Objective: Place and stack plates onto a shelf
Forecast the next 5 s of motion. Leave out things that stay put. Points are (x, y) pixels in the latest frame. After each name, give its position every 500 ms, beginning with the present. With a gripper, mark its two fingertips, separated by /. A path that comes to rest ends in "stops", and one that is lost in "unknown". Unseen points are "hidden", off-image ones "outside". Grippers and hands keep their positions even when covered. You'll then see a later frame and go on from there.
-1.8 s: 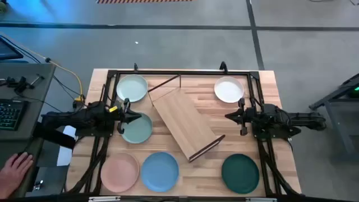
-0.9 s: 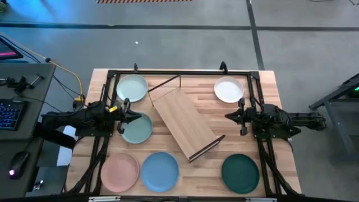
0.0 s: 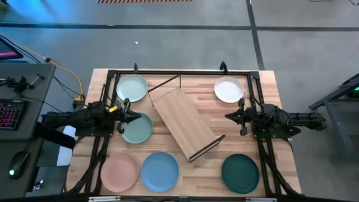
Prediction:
robot's right gripper: (225, 116)/(225, 116) (225, 116)/(225, 116) (225, 116)/(225, 116) (225, 116)/(225, 116) (251, 92)/(251, 92) (227, 87)/(227, 87) (206, 78)/(206, 78) (223, 99)/(229, 100) (232, 98)/(237, 102) (235, 100)/(237, 102) (235, 98)/(235, 98)

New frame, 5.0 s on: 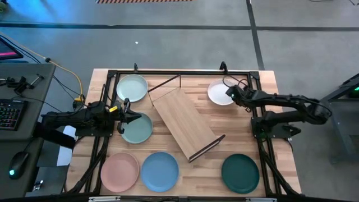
white plate: (223, 92) (207, 106) (197, 127) (196, 136) stops
robot's right gripper: (235, 98)/(235, 98) (220, 95)/(220, 95) (205, 117)/(206, 117) (202, 124)/(202, 124) (202, 123)/(202, 123) (202, 123)/(203, 122) (206, 119)/(208, 115) (211, 117)/(214, 113) (205, 102)/(207, 98) (215, 106)/(217, 102) (219, 98)/(220, 94)

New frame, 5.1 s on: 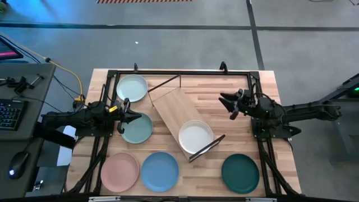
sage green plate: (136, 128) (136, 128) (136, 128) (136, 128) (136, 128) (136, 128) (137, 127) (138, 126) (144, 134) (143, 132) (159, 129)
robot's left gripper: (142, 116)/(142, 116) (136, 98)/(136, 99) (142, 110)/(141, 113) (142, 127)/(142, 129) (125, 131)/(128, 131) (124, 139)/(128, 139) (124, 140)/(129, 139) (125, 138)/(130, 137) (128, 136)/(128, 136) (125, 134)/(125, 134) (144, 126)/(144, 126)

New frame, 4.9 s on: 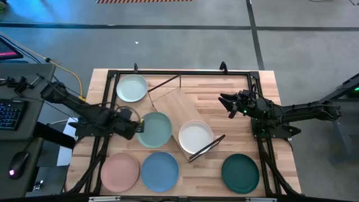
sage green plate: (154, 130) (181, 125) (187, 130) (193, 135) (195, 139) (195, 141) stops
robot's left gripper: (138, 128)/(139, 128) (167, 119)/(167, 119) (182, 122)/(182, 122) (184, 125)/(184, 125) (185, 125)/(185, 125) (186, 126)/(187, 126) (185, 123)/(187, 127) (174, 116)/(176, 121) (176, 137)/(176, 137) (179, 139)/(179, 139) (175, 127)/(175, 127)

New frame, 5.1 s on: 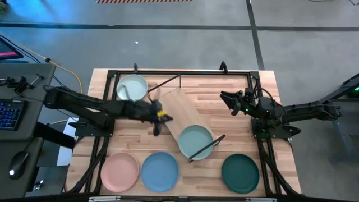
dark green plate: (240, 173) (240, 173) (240, 173) (240, 173) (240, 173) (240, 173) (240, 172) (235, 176) (218, 154) (201, 133) (185, 111)
robot's left gripper: (173, 119)/(173, 119) (162, 107)/(162, 107) (161, 106)/(161, 106) (161, 106)/(161, 106) (161, 106)/(161, 106) (161, 106)/(161, 106) (161, 106)/(161, 106) (161, 106)/(161, 106) (161, 104)/(161, 104) (159, 98)/(159, 98) (153, 90)/(153, 90)
robot's right gripper: (220, 94)/(221, 92) (216, 97)/(217, 93) (214, 102)/(214, 99) (235, 148)/(237, 145) (246, 156)/(250, 153) (243, 159)/(247, 155) (245, 157)/(246, 156) (244, 161)/(244, 161) (240, 164)/(240, 164) (203, 110)/(203, 110) (198, 102)/(198, 102)

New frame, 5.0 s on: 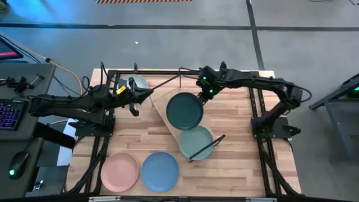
robot's left gripper: (153, 90)/(153, 90) (153, 89)/(153, 89) (153, 89)/(153, 89) (154, 90)/(154, 90) (154, 92)/(154, 92) (155, 95)/(155, 95) (155, 95)/(155, 95) (155, 96)/(155, 96) (149, 81)/(150, 82) (129, 84)/(135, 86) (131, 93)/(135, 97)
robot's right gripper: (198, 102)/(198, 102) (191, 103)/(191, 103) (191, 102)/(191, 102) (192, 103)/(196, 100) (206, 105)/(209, 101) (204, 105)/(204, 100) (204, 102)/(204, 98) (204, 102)/(204, 102) (204, 102)/(204, 102) stops

